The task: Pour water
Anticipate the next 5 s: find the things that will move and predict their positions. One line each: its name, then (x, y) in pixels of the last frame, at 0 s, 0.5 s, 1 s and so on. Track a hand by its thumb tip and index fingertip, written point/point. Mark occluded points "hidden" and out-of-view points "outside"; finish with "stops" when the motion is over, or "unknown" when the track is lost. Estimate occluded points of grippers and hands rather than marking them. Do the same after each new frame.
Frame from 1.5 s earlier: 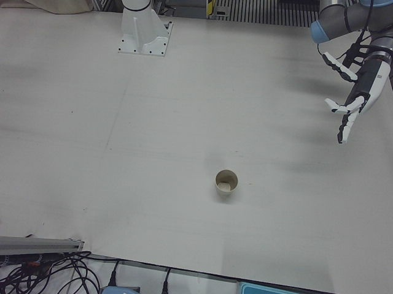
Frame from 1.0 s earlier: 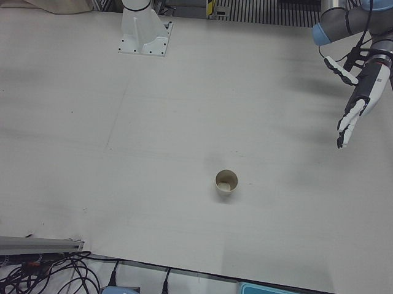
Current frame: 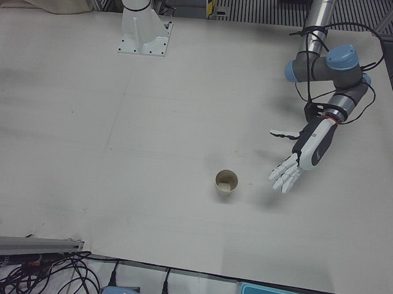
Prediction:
beige cup: (226, 183) (226, 183) (226, 183) (226, 183) (226, 183) (225, 182) (222, 182) (220, 181) (219, 180) (221, 177) (222, 174)
right robot hand: (271, 132)/(269, 178) (258, 137)/(257, 188) (246, 141)/(245, 198) (236, 148)/(235, 205) (228, 155)/(227, 208) (221, 162)/(219, 206) (216, 166)/(213, 198) (211, 171)/(208, 190) (209, 170)/(206, 185) (210, 168)/(207, 183) (210, 166)/(208, 180)

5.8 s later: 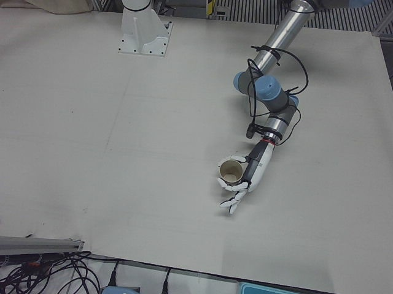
beige cup: (231, 173) (234, 172) (237, 171) (236, 170) (234, 169) (207, 160) (146, 142) (98, 124) (68, 110) stops
right robot hand: (219, 165)/(218, 179) (221, 164)/(221, 178) (224, 163)/(224, 177) (223, 162)/(224, 175) (222, 161)/(222, 174) (196, 152)/(194, 165) (139, 133)/(131, 146) (93, 116)/(82, 128) (64, 102)/(50, 113) (61, 100)/(47, 111) (63, 99)/(48, 110)

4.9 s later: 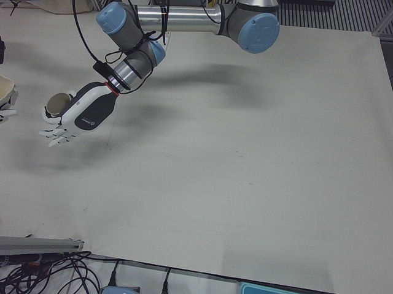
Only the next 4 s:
beige cup: (62, 107) (93, 114) (124, 120) (170, 135) (216, 151) (242, 158) (256, 162) (260, 164) (263, 166)
right robot hand: (58, 99)/(44, 109) (88, 103)/(72, 115) (119, 108)/(100, 120) (161, 124)/(149, 136) (205, 140)/(199, 153) (229, 149)/(227, 161) (243, 154)/(243, 166) (248, 158)/(247, 169) (251, 160)/(249, 170)

